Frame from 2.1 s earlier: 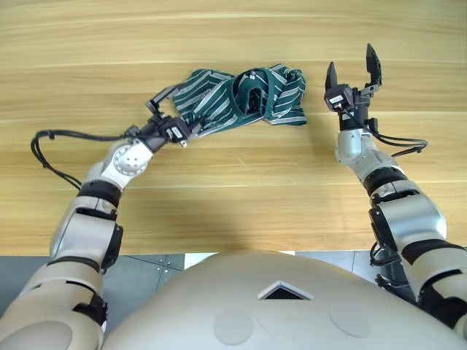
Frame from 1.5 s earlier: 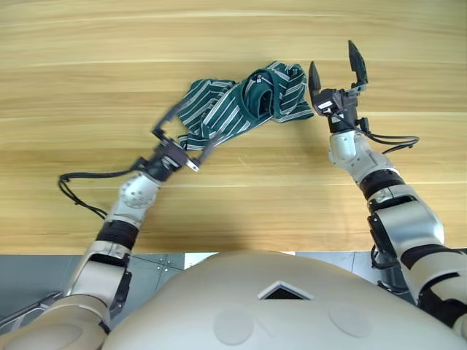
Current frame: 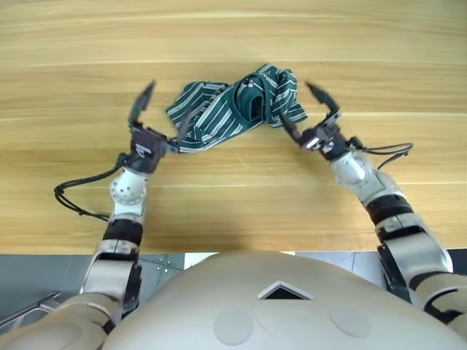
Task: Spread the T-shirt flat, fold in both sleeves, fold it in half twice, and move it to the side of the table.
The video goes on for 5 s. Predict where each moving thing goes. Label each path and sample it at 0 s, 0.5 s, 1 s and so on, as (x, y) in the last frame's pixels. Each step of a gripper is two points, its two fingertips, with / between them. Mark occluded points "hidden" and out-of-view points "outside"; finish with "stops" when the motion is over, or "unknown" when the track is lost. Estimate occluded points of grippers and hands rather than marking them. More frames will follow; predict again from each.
green striped T-shirt: (237, 106) (237, 106) (237, 105) (236, 103) (234, 100) (233, 93) (235, 84) (235, 84) (235, 84) (235, 84) (237, 75)
left gripper: (154, 81)/(191, 107) (211, 123)/(233, 147) (219, 121)/(239, 144) (223, 118)/(244, 140) (225, 114)/(247, 135) (221, 110)/(245, 128) (214, 104)/(241, 121) (205, 124)/(236, 136) (207, 127)/(227, 135) (213, 127)/(222, 130) (155, 55)/(162, 65)
right gripper: (281, 114)/(306, 82) (268, 133)/(282, 112) (282, 108)/(289, 99) (288, 90)/(290, 85) (264, 70)/(267, 66) (246, 38)/(251, 35) (239, 0)/(247, 0) (244, 0)/(251, 0) (244, 0)/(251, 0) (241, 0)/(248, 0) (336, 12)/(342, 6)

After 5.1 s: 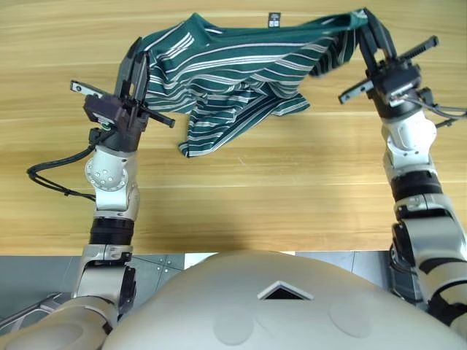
green striped T-shirt: (238, 73) (230, 69) (233, 81) (236, 92) (238, 111) (240, 125) (245, 124) (250, 122) (258, 123) (248, 127) (233, 131)
left gripper: (140, 37)/(147, 50) (89, 0)/(98, 0) (119, 63)/(126, 64) (149, 125)/(153, 128) (158, 159)/(165, 165) (156, 155)/(168, 165) (156, 124)/(171, 136) (157, 93)/(174, 106) (161, 103)/(177, 116) (162, 120)/(175, 134) (145, 124)/(157, 138)
right gripper: (360, 15)/(366, 8) (349, 0)/(358, 0) (338, 59)/(343, 57) (326, 117)/(329, 113) (316, 161)/(320, 153) (315, 169)/(323, 159) (330, 140)/(340, 129) (345, 112)/(357, 99) (349, 132)/(360, 117) (348, 100)/(362, 85) (332, 100)/(344, 84)

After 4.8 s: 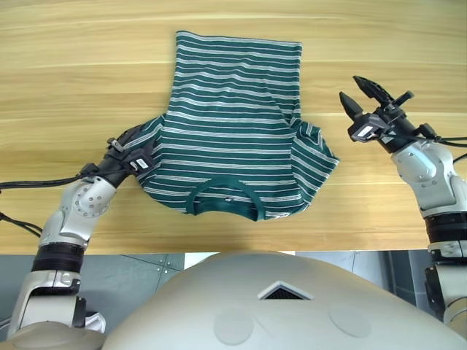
green striped T-shirt: (233, 131) (232, 131) (233, 130) (234, 130) (235, 129) (236, 128) (231, 127) (223, 126) (221, 126) (239, 129) (260, 132)
left gripper: (144, 125)/(156, 139) (146, 124)/(158, 138) (114, 111)/(132, 122) (85, 104)/(107, 113) (68, 119)/(87, 129) (120, 140)/(131, 154) (124, 132)/(136, 149) (112, 115)/(127, 136) (89, 90)/(110, 113) (26, 35)/(57, 54) (45, 50)/(76, 71)
right gripper: (340, 92)/(353, 76) (321, 112)/(331, 96) (306, 97)/(313, 81) (297, 73)/(304, 59) (312, 14)/(327, 10) (323, 0)/(348, 0) (319, 24)/(341, 19) (311, 55)/(328, 43) (308, 88)/(320, 72) (320, 134)/(330, 119) (337, 113)/(352, 95)

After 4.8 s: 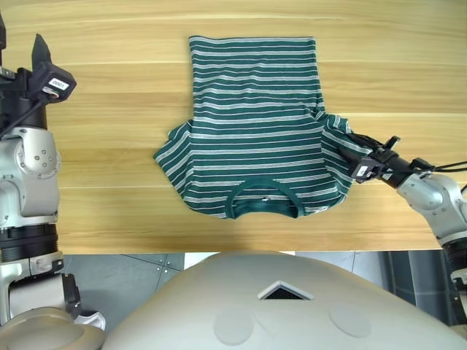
green striped T-shirt: (258, 132) (264, 132) (265, 132) (265, 132) (265, 132) (265, 132) (266, 132) (268, 131) stops
left gripper: (0, 12)/(38, 34) (111, 106)/(133, 128) (159, 152)/(168, 172) (163, 141)/(168, 162) (165, 139)/(168, 156) (169, 142)/(171, 153) (172, 146)/(173, 149) (202, 146)/(203, 149) (215, 131)/(217, 135) (232, 154)/(233, 157) (223, 137)/(236, 160)
right gripper: (337, 147)/(346, 133) (337, 62)/(362, 37) (336, 40)/(360, 16) (339, 40)/(363, 16) (340, 42)/(364, 19) (341, 44)/(364, 22) (341, 47)/(364, 25) (343, 50)/(365, 29) (339, 54)/(360, 34) (333, 59)/(355, 39) (327, 63)/(347, 44)

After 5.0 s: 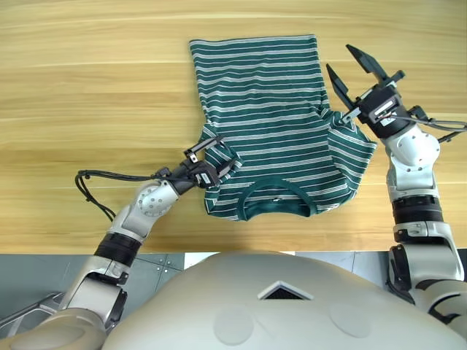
green striped T-shirt: (271, 130) (273, 132) (273, 133) (273, 132) (263, 133) (256, 134) (257, 134) (259, 135) stops
left gripper: (223, 137)/(236, 160) (201, 126)/(221, 152) (216, 159)/(233, 185) (222, 165)/(236, 190) (200, 162)/(213, 185) (165, 128)/(187, 152) (147, 84)/(179, 110) (167, 93)/(193, 117) (187, 101)/(206, 124) (192, 104)/(208, 126) (186, 88)/(202, 111)
right gripper: (327, 63)/(347, 44) (324, 60)/(344, 41) (322, 64)/(340, 45) (320, 61)/(339, 42) (318, 59)/(337, 39) (320, 62)/(339, 43) (323, 69)/(342, 51) (323, 70)/(341, 52) (322, 71)/(340, 54) (340, 92)/(358, 76) (359, 116)/(375, 102)

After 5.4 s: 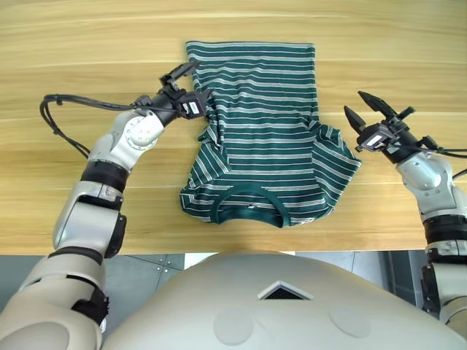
green striped T-shirt: (262, 136) (262, 136) (260, 136) (259, 136) (244, 130) stops
left gripper: (198, 63)/(212, 89) (190, 71)/(198, 96) (192, 70)/(199, 96) (193, 69)/(200, 96) (169, 56)/(177, 83) (115, 8)/(141, 28) (71, 0)/(116, 0) (80, 0)/(121, 3) (94, 0)/(132, 9) (109, 0)/(143, 15) (115, 0)/(145, 23)
right gripper: (344, 106)/(358, 91) (334, 103)/(348, 88) (330, 103)/(343, 89) (326, 104)/(339, 90) (328, 112)/(340, 98) (342, 162)/(353, 150) (341, 164)/(351, 153) (340, 152)/(347, 141) (338, 149)/(344, 139) (338, 147)/(341, 136) (352, 155)/(360, 144)

